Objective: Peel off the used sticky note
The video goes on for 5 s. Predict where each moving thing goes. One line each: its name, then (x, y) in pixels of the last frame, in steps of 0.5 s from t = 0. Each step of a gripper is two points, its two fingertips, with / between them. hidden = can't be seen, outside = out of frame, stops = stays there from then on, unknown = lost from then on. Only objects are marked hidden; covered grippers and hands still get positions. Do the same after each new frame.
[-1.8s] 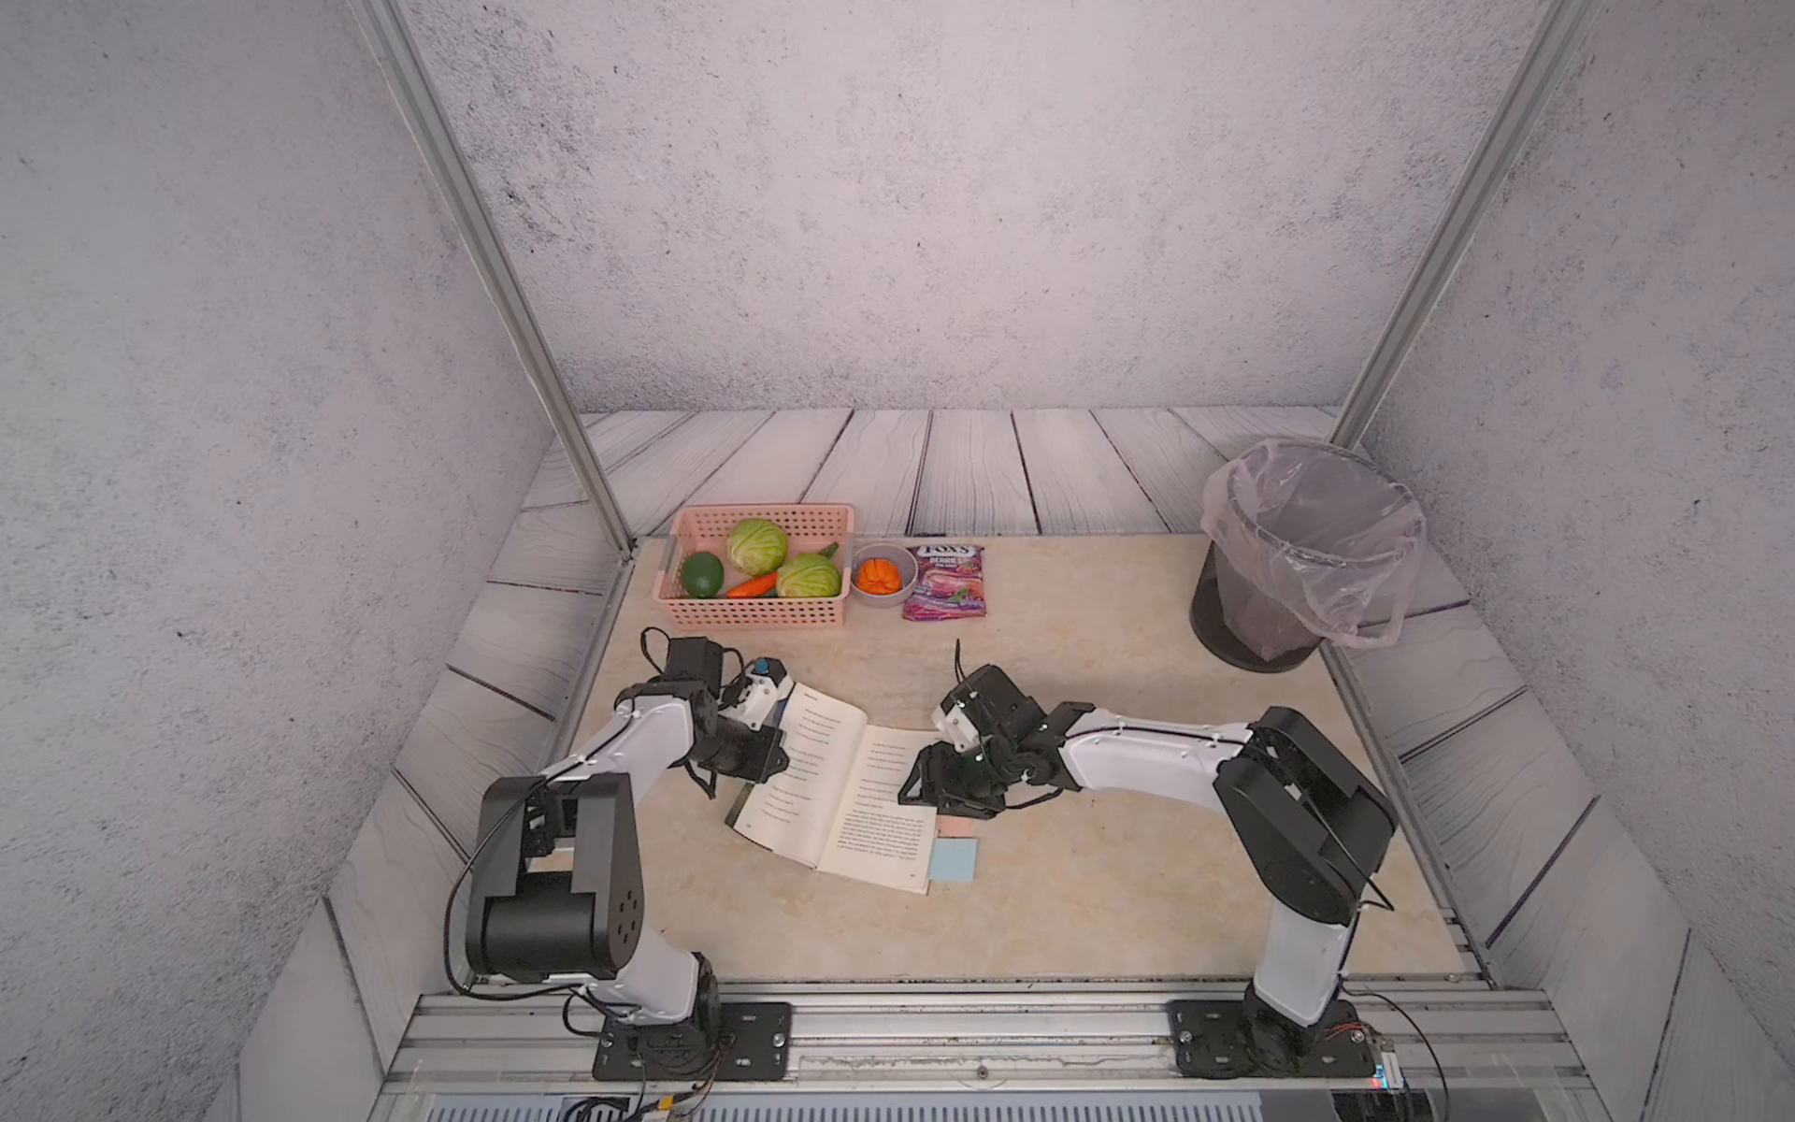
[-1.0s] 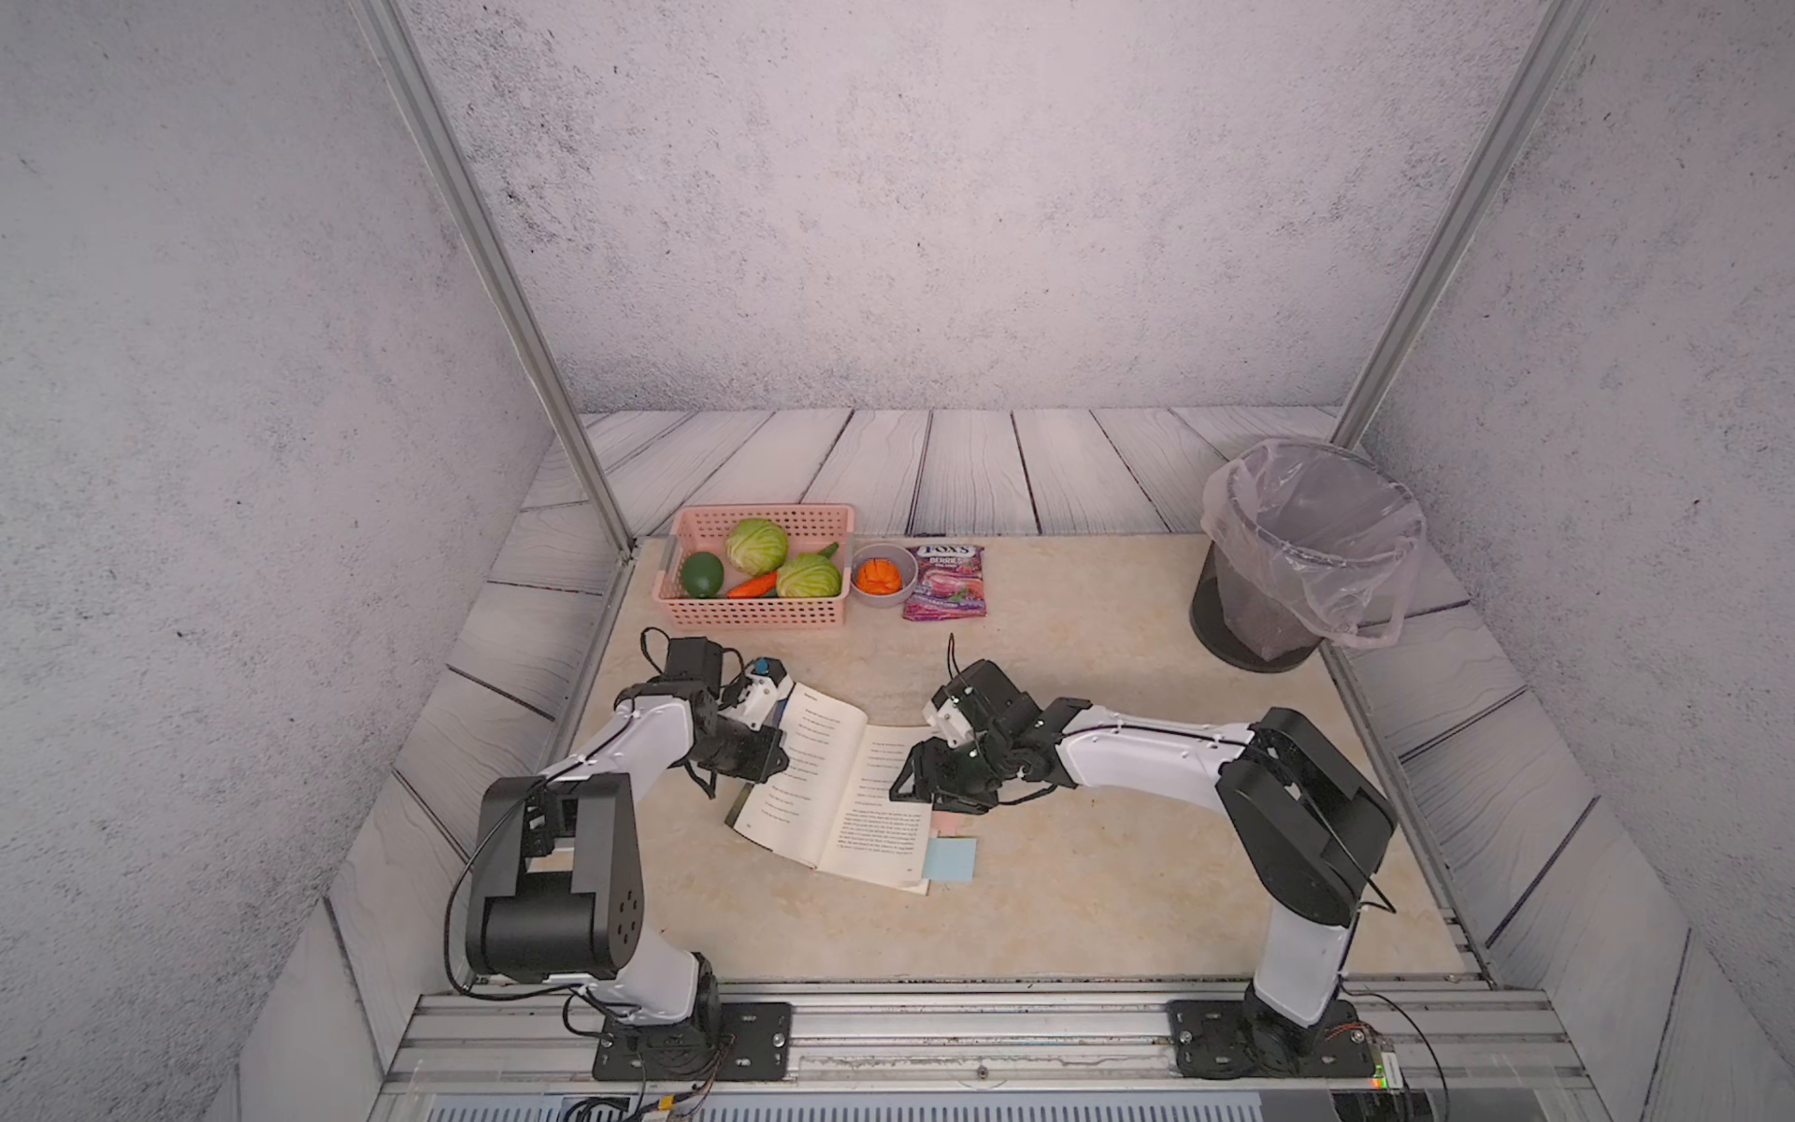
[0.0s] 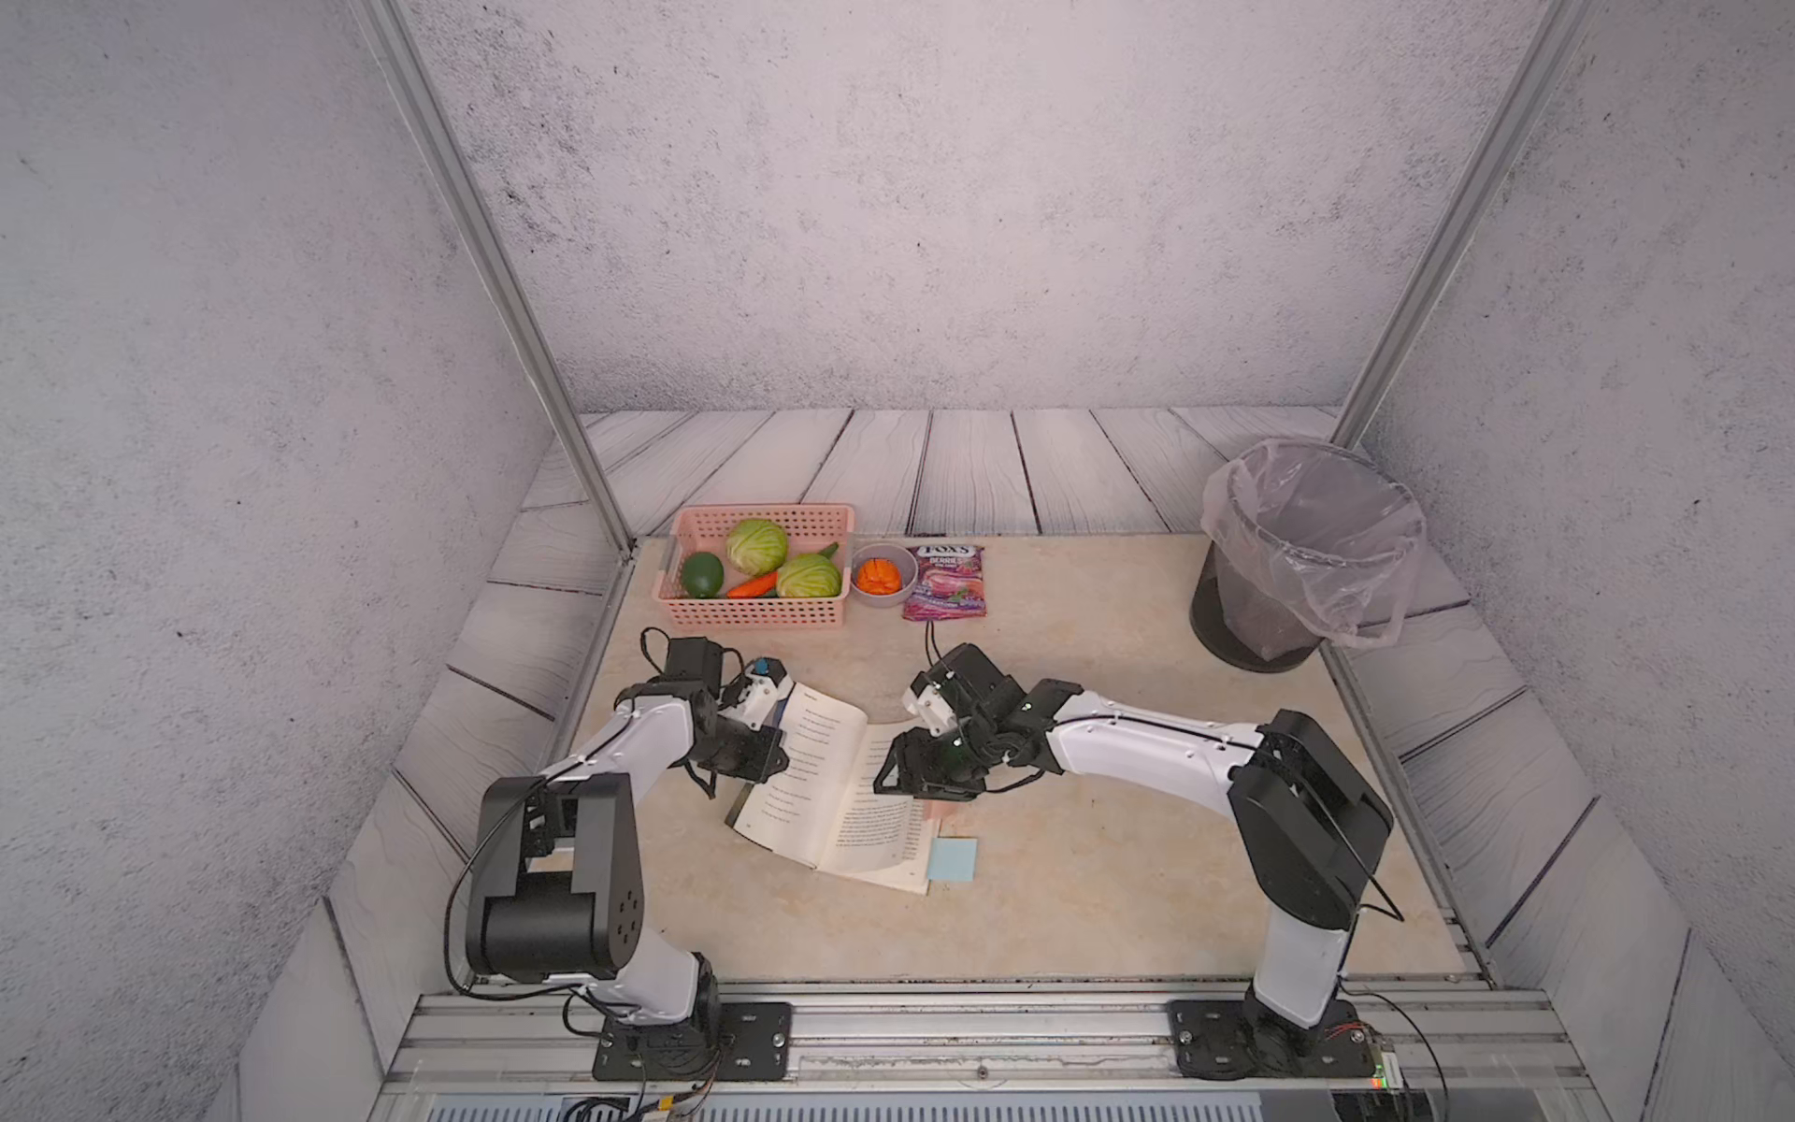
blue sticky note: (951, 858) (952, 859) (953, 861) (954, 861) (954, 861) (954, 860) (954, 858) (952, 860) (941, 847) (926, 825) (928, 825)
robot's left gripper: (786, 760)/(787, 760) (786, 760)/(787, 760) (786, 760)/(787, 760) (789, 759)/(790, 759) (789, 758)/(790, 758) (781, 759)/(796, 764) (768, 749)/(797, 767) (743, 756)/(775, 780) (771, 785)/(771, 785) stops
robot's right gripper: (875, 789)/(911, 794) (867, 789)/(903, 793) (862, 794)/(898, 798) (809, 760)/(844, 765) (782, 748)/(813, 758) (782, 749)/(811, 759) (781, 759)/(807, 767) (783, 755)/(809, 765) (777, 748)/(804, 759) stops

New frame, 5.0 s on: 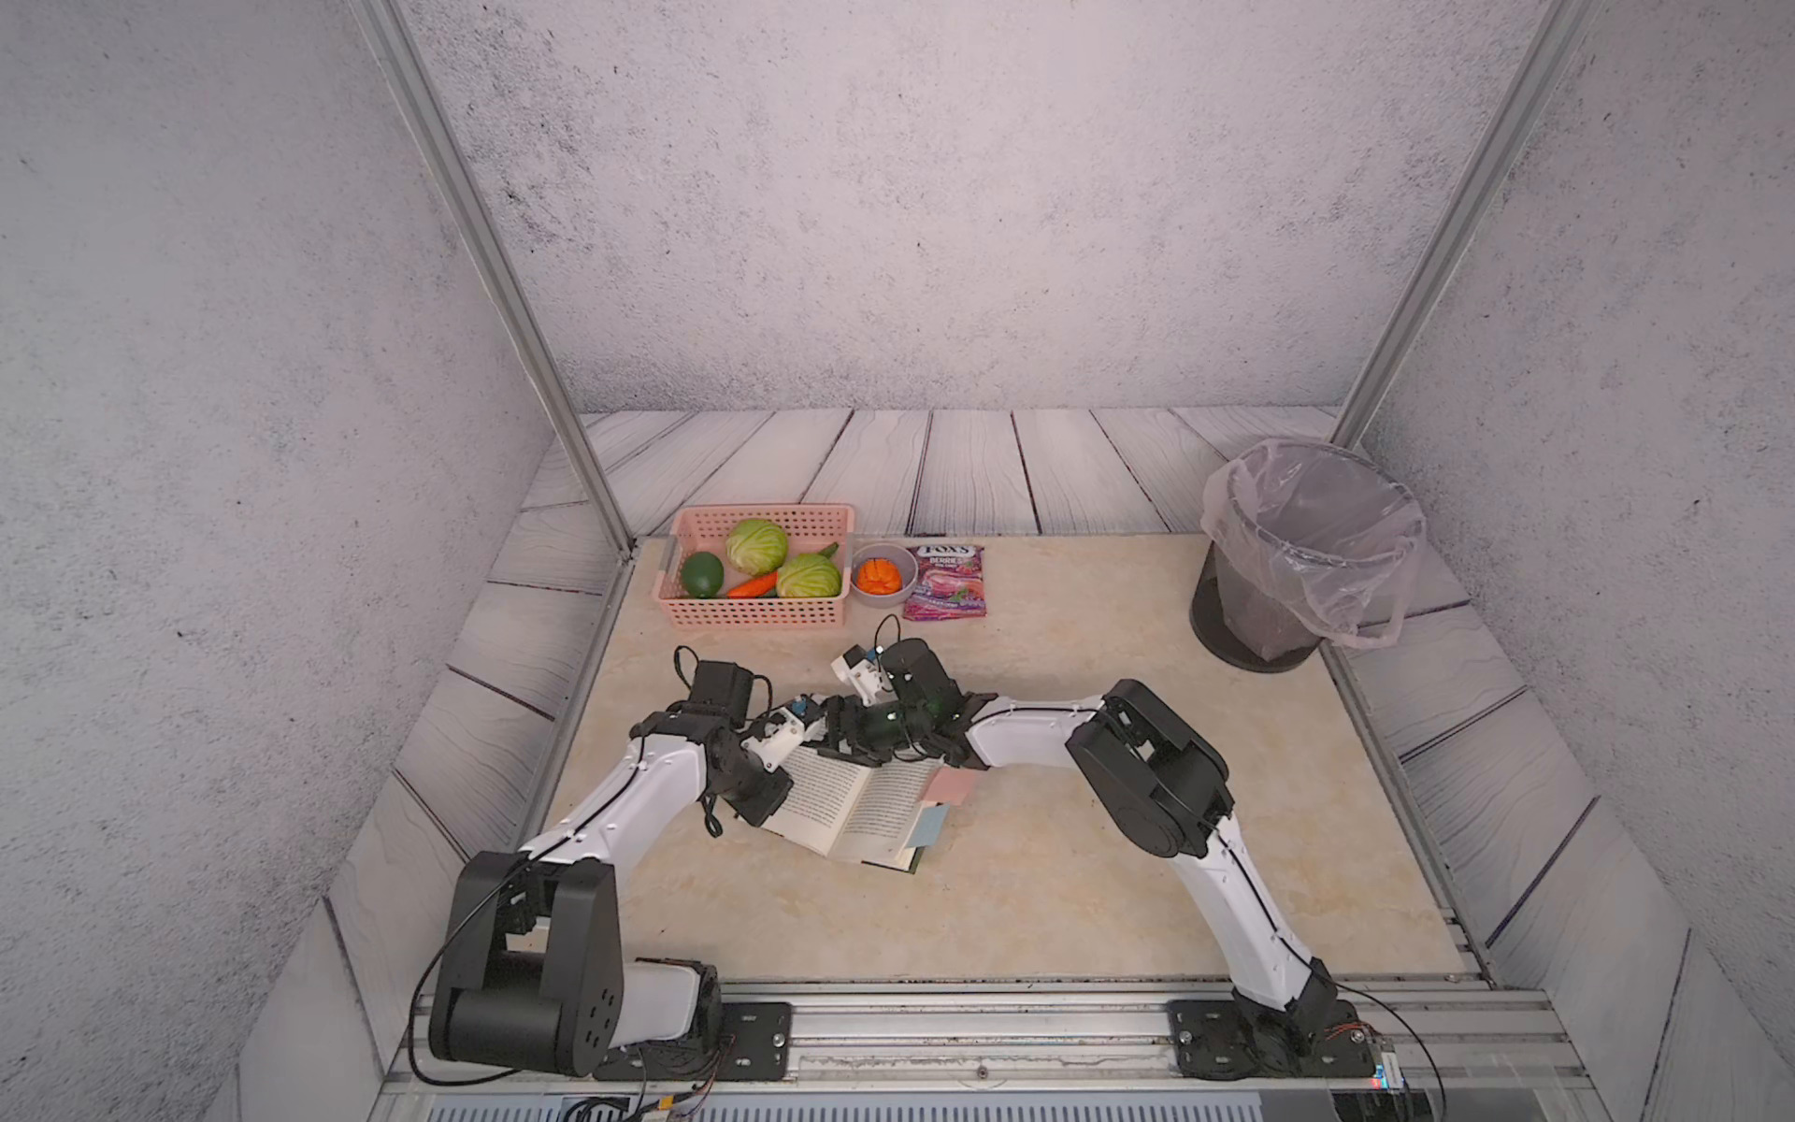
open book: (858, 783) (872, 783) (885, 781) (897, 780) (900, 783) (900, 786) (899, 789) (905, 794) (911, 799) (917, 805) (923, 813)
robot's left gripper: (776, 784)/(787, 793) (839, 802)/(843, 812) (854, 821)/(854, 824) (862, 810)/(863, 812) (855, 804)/(866, 830) (811, 785)/(833, 820) (782, 755)/(814, 779) (795, 756)/(827, 774) stops
robot's right gripper: (789, 742)/(817, 754) (790, 743)/(816, 754) (794, 748)/(820, 760) (821, 734)/(850, 748) (829, 745)/(858, 758) (829, 746)/(857, 759) (836, 751)/(863, 763) (840, 753)/(868, 763) (855, 770)/(883, 780) (861, 775)/(889, 782) (869, 782)/(896, 788)

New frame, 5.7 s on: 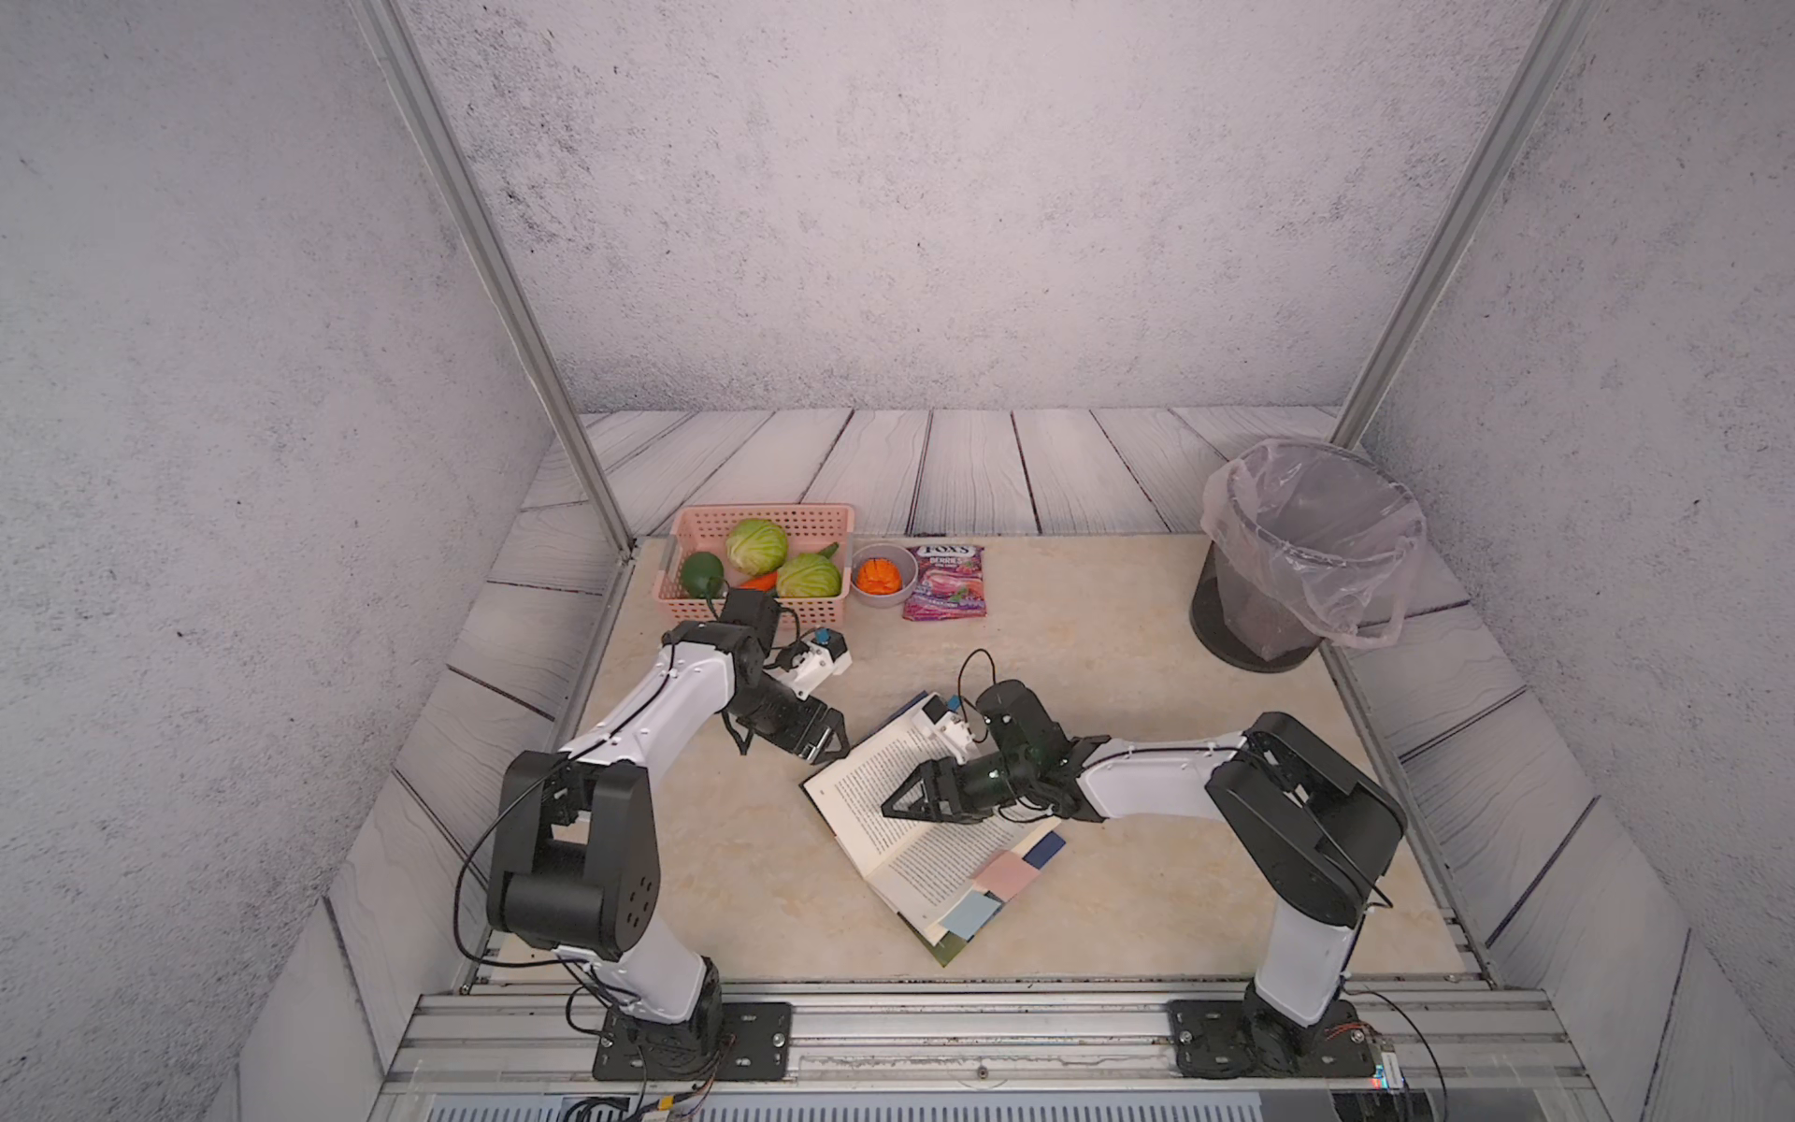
open book: (931, 825) (934, 825) (934, 825) (934, 825) (926, 816) (897, 794) (868, 772) (858, 766) stops
pink sticky note: (1004, 875) (1010, 884) (1010, 884) (1010, 885) (996, 893) (970, 868) (947, 829) (936, 812) (933, 810) (937, 804) (965, 782)
blue sticky note: (970, 914) (973, 923) (973, 923) (975, 925) (962, 932) (942, 905) (926, 865) (917, 852) stops
robot's left gripper: (813, 730)/(849, 749) (824, 725)/(870, 744) (836, 746)/(880, 763) (847, 756)/(887, 772) (865, 769)/(897, 781) (879, 766)/(880, 766) (842, 754)/(843, 755) stops
robot's right gripper: (885, 811)/(912, 814) (888, 816)/(915, 818) (889, 817)/(915, 818) (889, 817)/(915, 818) (890, 819)/(917, 820) (895, 826)/(925, 827) (911, 785)/(947, 784) (945, 802)/(982, 806) (937, 813)/(968, 820) (946, 811)/(947, 811) (960, 789)/(960, 789)

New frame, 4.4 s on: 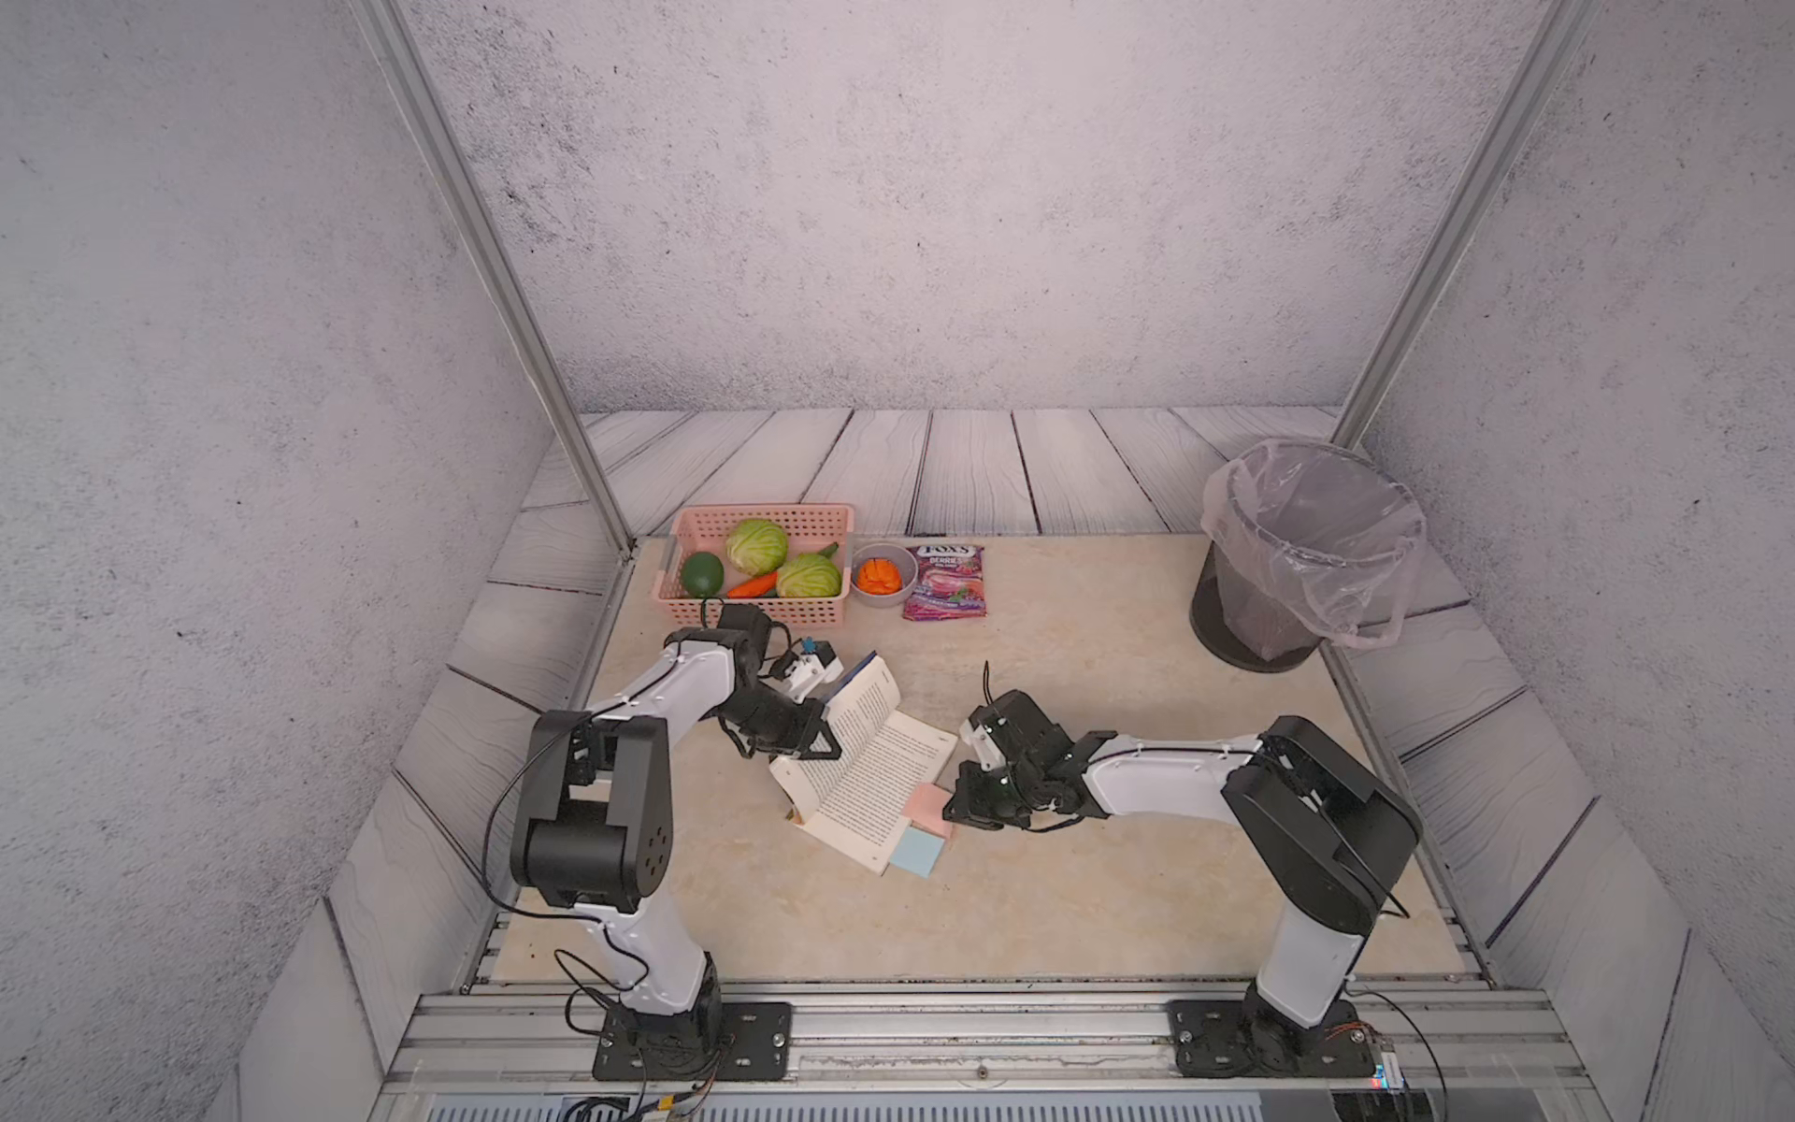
pink sticky note: (931, 808) (959, 786) (987, 764) (1167, 605) (1307, 504) (1324, 522) (1243, 549) (1096, 613) (1069, 628) stops
robot's right gripper: (946, 814)/(946, 814) (954, 797)/(955, 797) (991, 781)/(991, 781) (1158, 583)/(1159, 583) (1335, 496)/(1336, 497) (1300, 497)/(1341, 526) (1206, 517)/(1248, 541) (1229, 516)/(1264, 538) (1119, 608)/(1163, 622) (1077, 607)/(1122, 610) (1067, 620)/(1110, 621)

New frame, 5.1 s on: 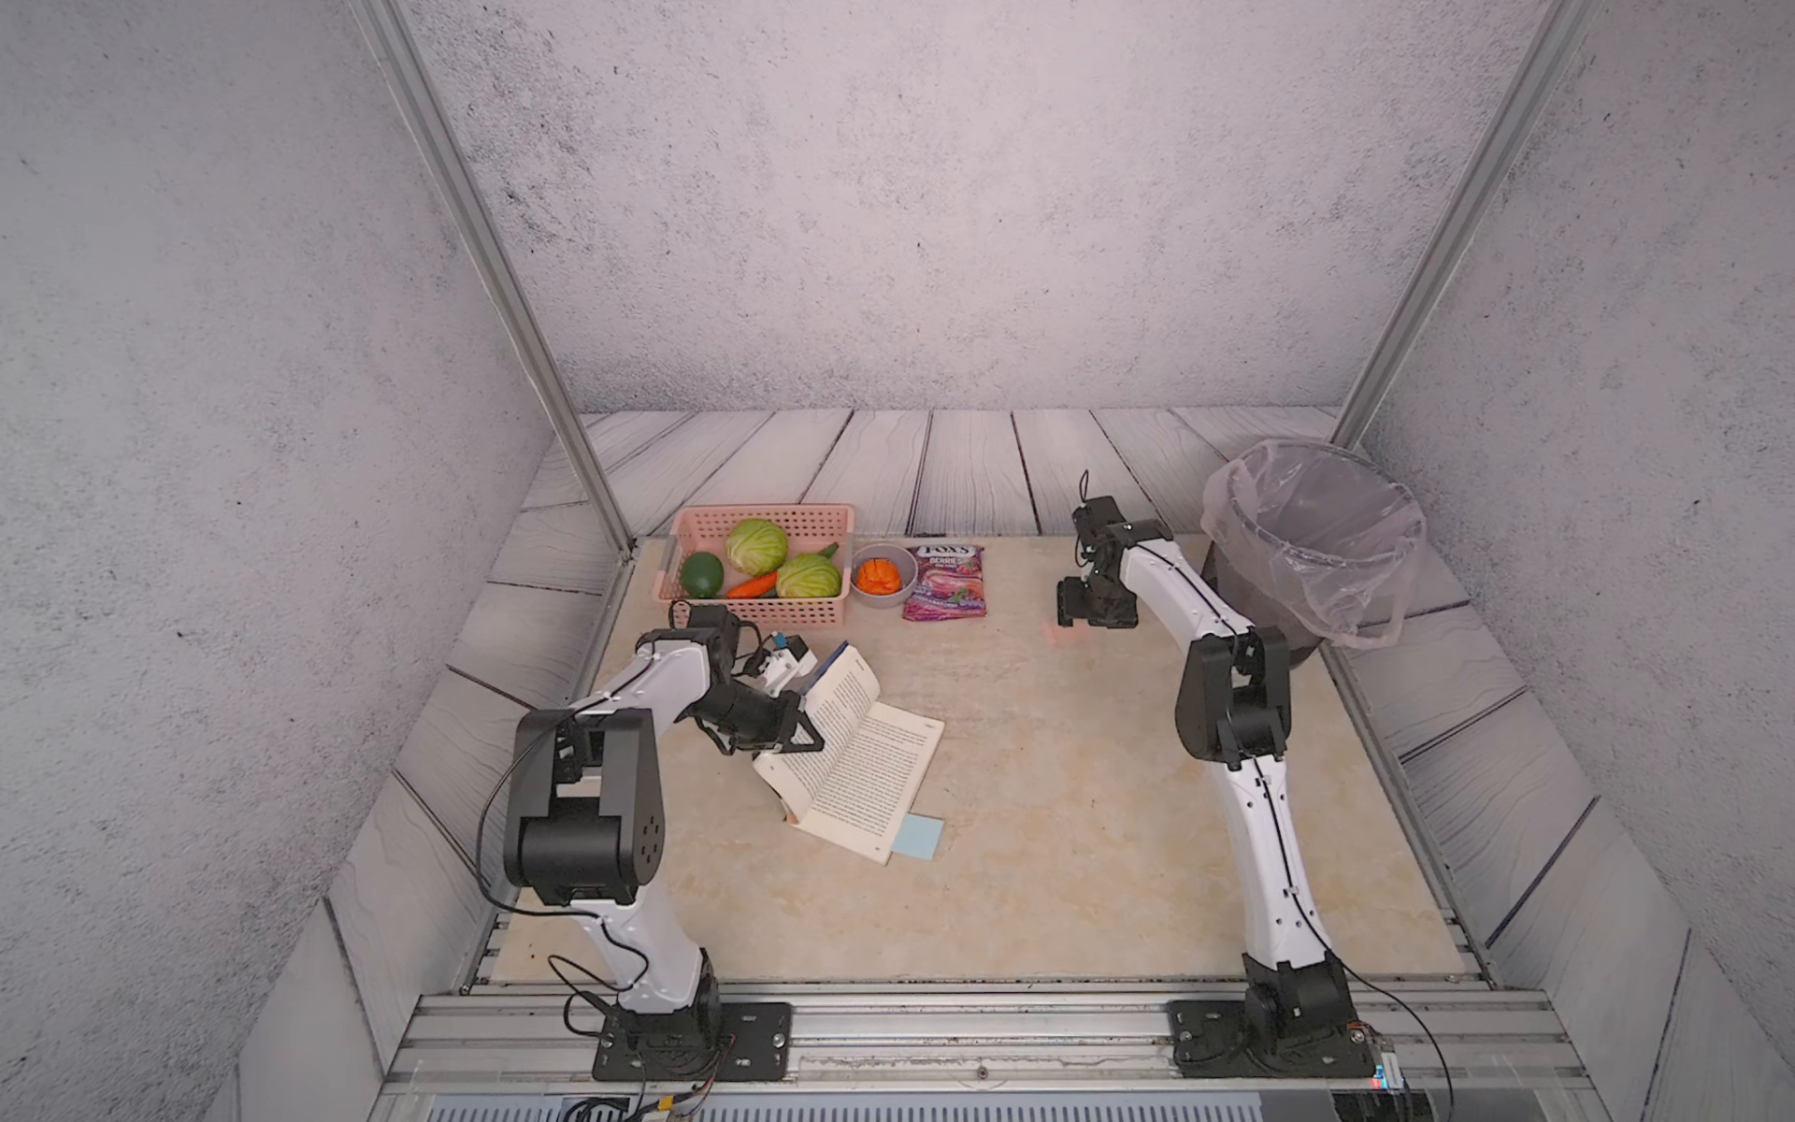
robot's right gripper: (1066, 623)/(1108, 625) (1067, 631)/(1096, 632) (1081, 634)/(1081, 634) (1143, 522)/(1143, 522) (1362, 477)/(1363, 477) (1307, 491)/(1351, 517) (1242, 462)/(1289, 485) (945, 733)/(984, 739) (853, 827)/(891, 830) (838, 824)/(876, 828) (834, 823)/(872, 828)

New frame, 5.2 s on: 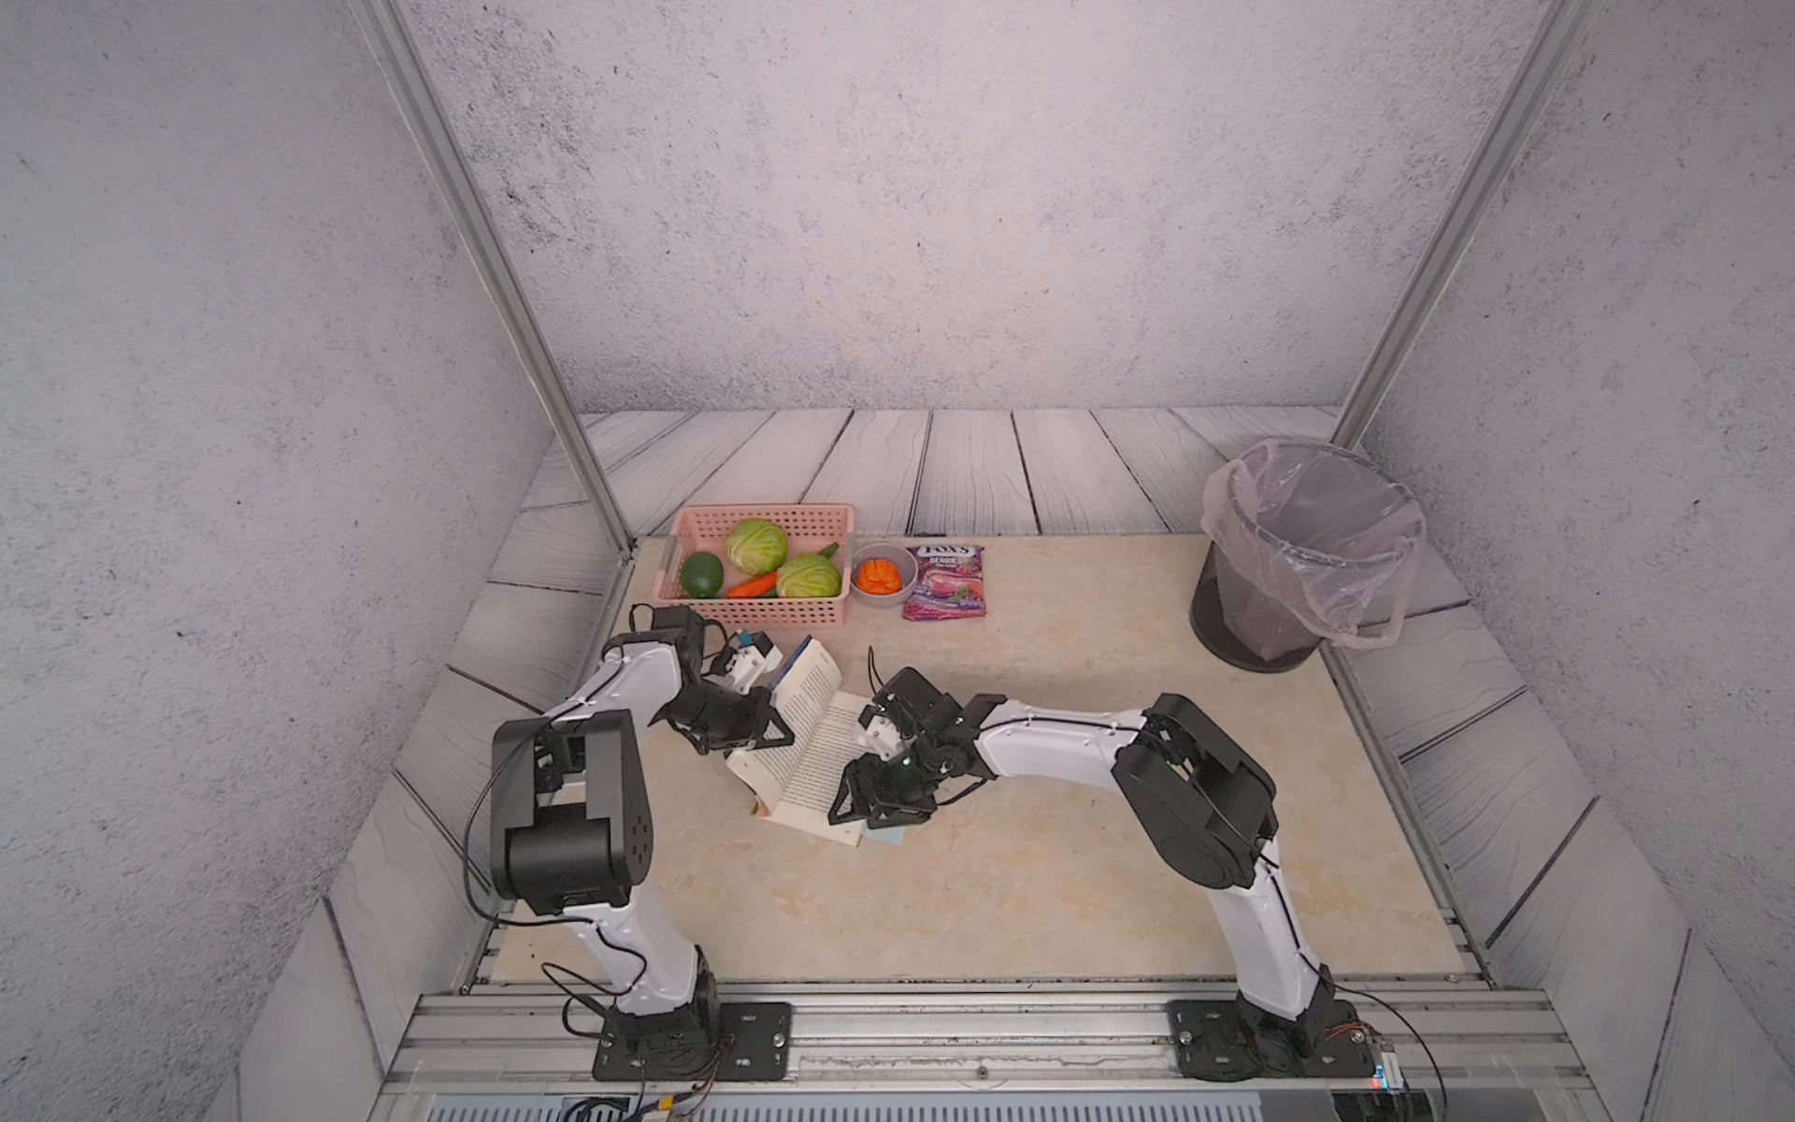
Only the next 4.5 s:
robot's right gripper: (830, 820)/(868, 825) (828, 818)/(866, 823) (819, 812)/(855, 819) (814, 808)/(849, 816) (809, 800)/(842, 808) (806, 796)/(839, 804) (808, 782)/(841, 790) (813, 780)/(847, 790) (814, 769)/(847, 782) (782, 724)/(813, 738)

